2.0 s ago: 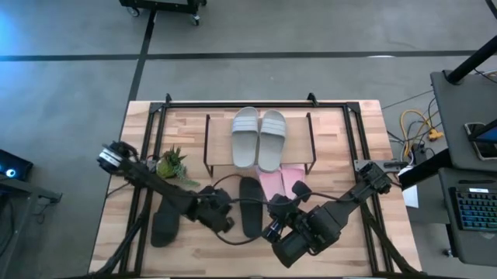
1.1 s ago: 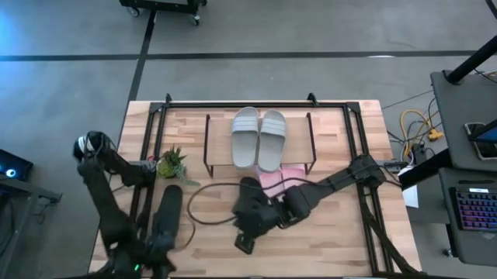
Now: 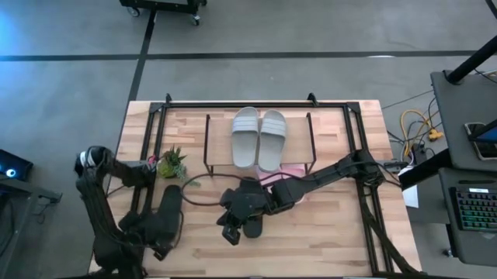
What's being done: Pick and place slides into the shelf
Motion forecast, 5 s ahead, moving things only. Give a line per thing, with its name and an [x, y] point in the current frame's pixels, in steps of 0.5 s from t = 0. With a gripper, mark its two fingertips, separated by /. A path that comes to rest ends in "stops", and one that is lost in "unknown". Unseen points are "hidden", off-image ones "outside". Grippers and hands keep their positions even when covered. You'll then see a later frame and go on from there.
black slide sandal: [167, 215] [167, 215] [172, 217] [178, 217] [179, 216] [179, 216] [179, 216] [184, 218] [189, 221] stops
robot's left gripper: [161, 231]/[161, 231] [151, 223]/[151, 223] [155, 228]/[155, 228] [184, 232]/[184, 232] [186, 239]/[186, 239] [171, 220]/[171, 220] [169, 220]/[169, 220] [183, 230]/[183, 230] [192, 236]/[192, 236] [178, 226]/[178, 226] [171, 220]/[171, 220]
robot's right gripper: [218, 222]/[218, 222] [219, 222]/[219, 222] [220, 222]/[221, 221] [220, 222]/[221, 221] [220, 222]/[220, 221] [220, 223]/[221, 222] [225, 222]/[225, 221] [225, 222]/[225, 221] [229, 228]/[230, 227] [235, 231]/[235, 230] [239, 231]/[239, 230]

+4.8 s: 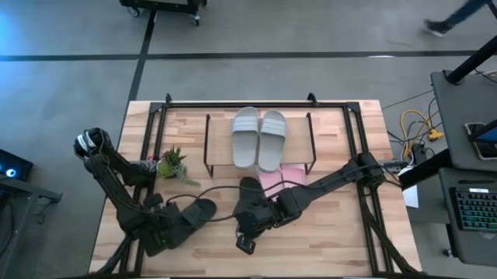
black slide sandal: [191, 223] [191, 223] [198, 224] [213, 225] [213, 224] [213, 223] [213, 222] [220, 208] [222, 201] stops
robot's left gripper: [172, 223]/[172, 223] [173, 223]/[173, 223] [184, 225]/[184, 225] [199, 226]/[199, 226] [197, 237]/[197, 237] [200, 271]/[200, 271] [206, 261]/[206, 261] [215, 243]/[215, 243] [223, 234]/[223, 234] [213, 243]/[213, 243] [200, 249]/[200, 249]
robot's right gripper: [239, 231]/[239, 230] [238, 230]/[239, 229] [239, 230]/[239, 229] [240, 233]/[240, 232] [251, 239]/[252, 238] [254, 238]/[254, 238] [256, 236]/[257, 235] [256, 233]/[257, 233] [258, 232]/[258, 231] [262, 248]/[263, 247] [261, 242]/[261, 242]

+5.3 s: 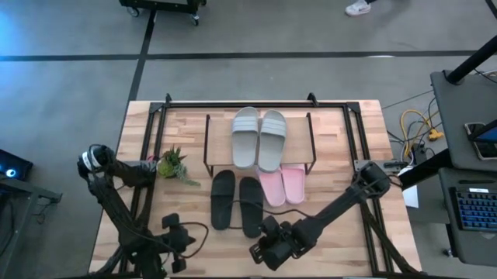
black slide sandal: [222, 199] [222, 199] [222, 199] [222, 199] [222, 199] [223, 195] [223, 186] [223, 179] stops
black slide sandal: [251, 207] [251, 207] [250, 203] [247, 197] [247, 195] [247, 195] [246, 189] [245, 182] stops
robot's left gripper: [195, 242]/[195, 242] [197, 239]/[197, 239] [198, 236]/[198, 236] [199, 234]/[199, 234] [205, 241]/[205, 241] [215, 230]/[215, 230] [221, 216]/[221, 216] [219, 214]/[219, 214] [221, 217]/[221, 217] [224, 223]/[224, 223] [225, 214]/[225, 214]
robot's right gripper: [258, 242]/[259, 241] [258, 241]/[259, 240] [256, 237]/[257, 237] [249, 226]/[249, 226] [249, 226]/[250, 226] [249, 227]/[250, 226] [247, 219]/[248, 219] [248, 211]/[249, 210] [249, 218]/[250, 217] [246, 234]/[247, 234] [249, 232]/[250, 232]

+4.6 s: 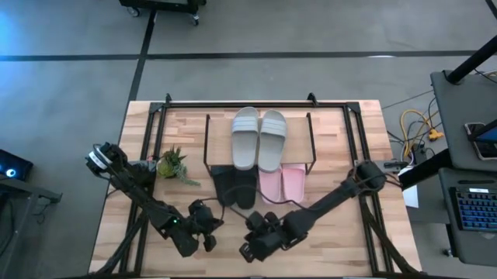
robot's left gripper: [224, 223]/[224, 223] [225, 211]/[225, 211] [230, 214]/[230, 214] [229, 205]/[229, 205] [228, 203]/[228, 203] [229, 222]/[229, 222] [215, 228]/[215, 228] stops
robot's right gripper: [245, 237]/[246, 237] [255, 228]/[256, 228] [271, 224]/[272, 224] [278, 223]/[278, 222] [280, 222]/[281, 222] [272, 234]/[273, 234] [257, 233]/[258, 232] [246, 216]/[247, 215] [243, 206]/[244, 205] [243, 216]/[244, 216] [267, 221]/[268, 221]

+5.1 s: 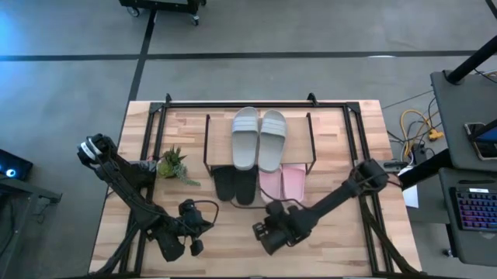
black slide sandal: [222, 174] [222, 174] [222, 174] [222, 173] [222, 166] [223, 161] stops
black slide sandal: [245, 178] [245, 178] [245, 178] [245, 178] [245, 178] [245, 178] [245, 178] [245, 178] [245, 178] [245, 168] [245, 164]
robot's left gripper: [213, 226]/[213, 226] [215, 220]/[215, 220] [227, 215]/[227, 215] [226, 202]/[226, 202] [221, 192]/[221, 192] [222, 193]/[222, 193] [219, 220]/[219, 220] [208, 232]/[208, 232] [207, 227]/[207, 227] stops
robot's right gripper: [267, 220]/[267, 219] [247, 221]/[248, 220] [248, 220]/[248, 220] [250, 223]/[251, 222] [252, 224]/[253, 224] [252, 226]/[252, 225] [247, 215]/[248, 214] [251, 211]/[251, 210] [246, 211]/[246, 211] [244, 197]/[244, 197] [243, 192]/[244, 192]

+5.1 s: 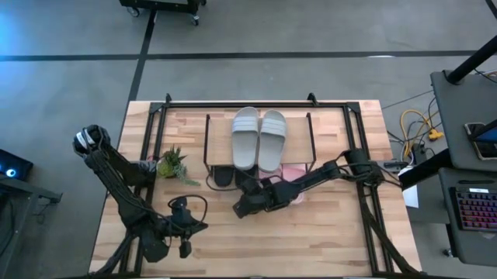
pink slide sandal: [269, 177] [269, 177] [269, 177] [269, 167] [269, 162] stops
pink slide sandal: [293, 177] [293, 177] [293, 177] [293, 176] [293, 175] [293, 171] [292, 167] [292, 164] [291, 161] stops
robot's left gripper: [207, 226]/[207, 226] [207, 226]/[207, 226] [207, 226]/[207, 226] [207, 227]/[207, 227] [207, 227]/[207, 227] [207, 227]/[207, 227] [207, 227]/[207, 227] [207, 227]/[207, 227] [207, 227]/[207, 227] [210, 222]/[210, 222] [225, 198]/[225, 198]
robot's right gripper: [243, 195]/[243, 195] [256, 215]/[256, 214] [270, 204]/[271, 204] [268, 190]/[268, 190] [266, 191]/[266, 191] [292, 213]/[293, 213] [296, 205]/[296, 205] [293, 190]/[293, 190] [291, 187]/[292, 187] [293, 225]/[293, 224] [261, 215]/[261, 215]

